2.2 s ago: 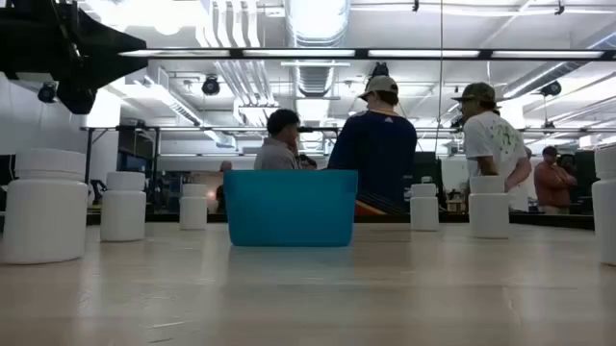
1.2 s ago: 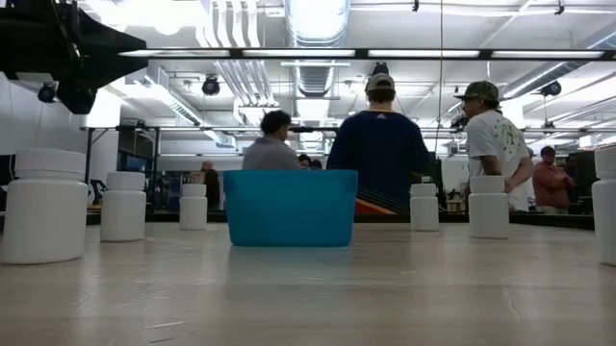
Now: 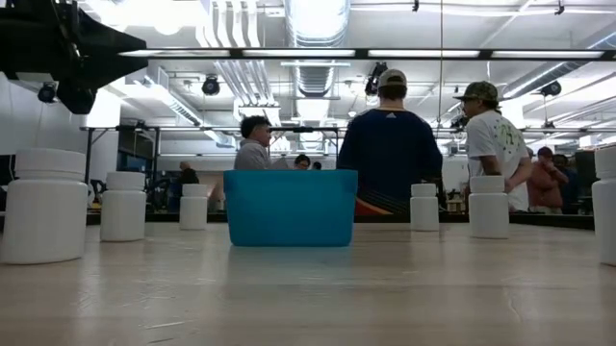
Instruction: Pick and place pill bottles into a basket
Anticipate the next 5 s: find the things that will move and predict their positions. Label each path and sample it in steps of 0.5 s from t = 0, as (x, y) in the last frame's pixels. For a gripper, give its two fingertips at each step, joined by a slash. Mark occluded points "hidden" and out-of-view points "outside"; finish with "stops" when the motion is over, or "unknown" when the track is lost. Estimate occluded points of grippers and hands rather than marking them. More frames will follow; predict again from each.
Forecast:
robot's left gripper: (145, 62)/(144, 49) (145, 62)/(144, 49) (145, 62)/(144, 49) (145, 62)/(144, 49) (145, 62)/(144, 49) (145, 60)/(143, 48) (141, 38)/(138, 18) (142, 37)/(138, 16) (142, 42)/(139, 22) outside outside

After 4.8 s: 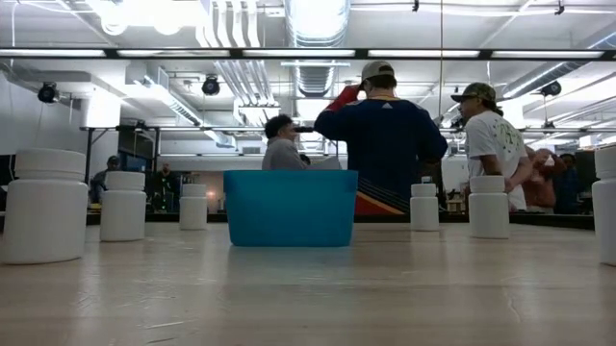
robot's right gripper: outside outside outside outside outside outside outside (442, 17)/(431, 36) (464, 88)/(451, 105) (483, 143)/(467, 155) (444, 156)/(439, 163)

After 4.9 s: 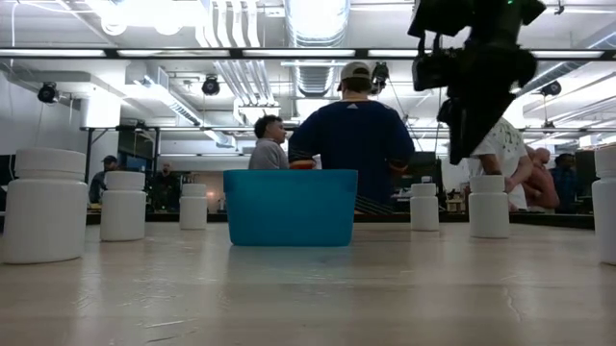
white pill bottle: (424, 208) (424, 208) (424, 208) (424, 208) (424, 208) (425, 208) (424, 206) (417, 199) (385, 155) (360, 106) (343, 89)
robot's right gripper: (459, 157)/(451, 164) (421, 156)/(421, 162) (409, 171)/(407, 176) (420, 179)/(418, 184) (413, 185)/(412, 190) (419, 199)/(420, 203) (417, 199)/(417, 202) (411, 195)/(414, 198) (377, 144)/(380, 149) (354, 94)/(357, 100) (338, 76)/(341, 85)

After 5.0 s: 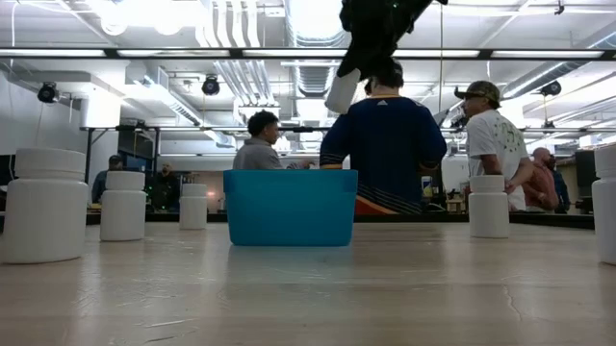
white pill bottle: (343, 89) (327, 96) (321, 115) (316, 141) (314, 166) hidden hidden hidden hidden hidden hidden
robot's right gripper: (338, 76)/(341, 85) (324, 82)/(327, 92) (318, 105)/(319, 111) (306, 126)/(306, 131) (305, 149)/(305, 153) (310, 171)/(311, 173) (313, 183)/(314, 184) (318, 190)/(319, 191) (314, 185)/(317, 186) (301, 147)/(305, 152) (306, 71)/(309, 83)

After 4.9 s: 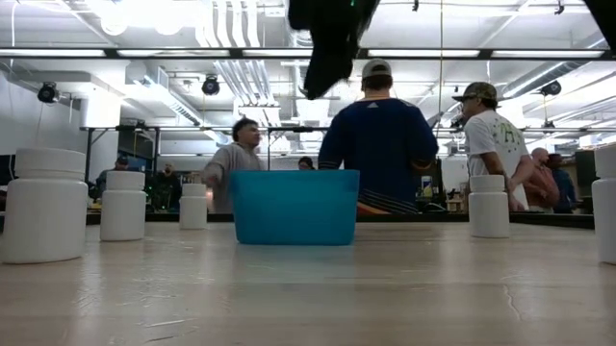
white pill bottle: (489, 208) (489, 208) (489, 208) (489, 208) (489, 208) (489, 208) (489, 208) (489, 208) (490, 208) (493, 208) (477, 181)
robot's right gripper: (306, 91)/(308, 101) (344, 36)/(345, 52) (400, 15)/(394, 38) (460, 50)/(447, 68) (477, 97)/(463, 110) (485, 131)/(470, 139) (483, 152)/(470, 159) (486, 165)/(472, 172) (489, 190)/(474, 195) stops

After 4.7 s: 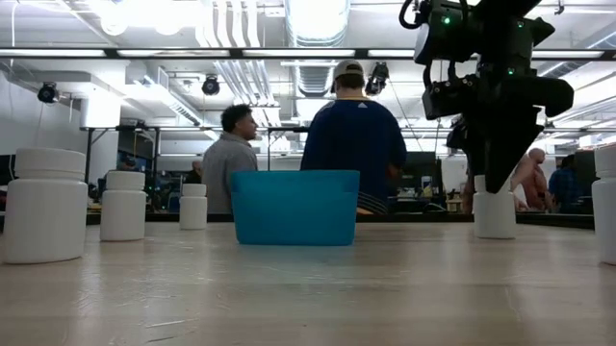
white pill bottle: (494, 208) (466, 163) (438, 118) (418, 88) (369, 65) (335, 84) (321, 124) (324, 161) (322, 171) hidden hidden
robot's right gripper: (489, 193)/(478, 197) (472, 176)/(465, 180) (429, 103)/(424, 111) (417, 70)/(414, 78) (361, 43)/(358, 53) (334, 71)/(331, 79) (314, 108)/(310, 114) (321, 152)/(317, 155) (324, 169)/(320, 172) (323, 184)/(320, 186) (322, 184)/(319, 186)

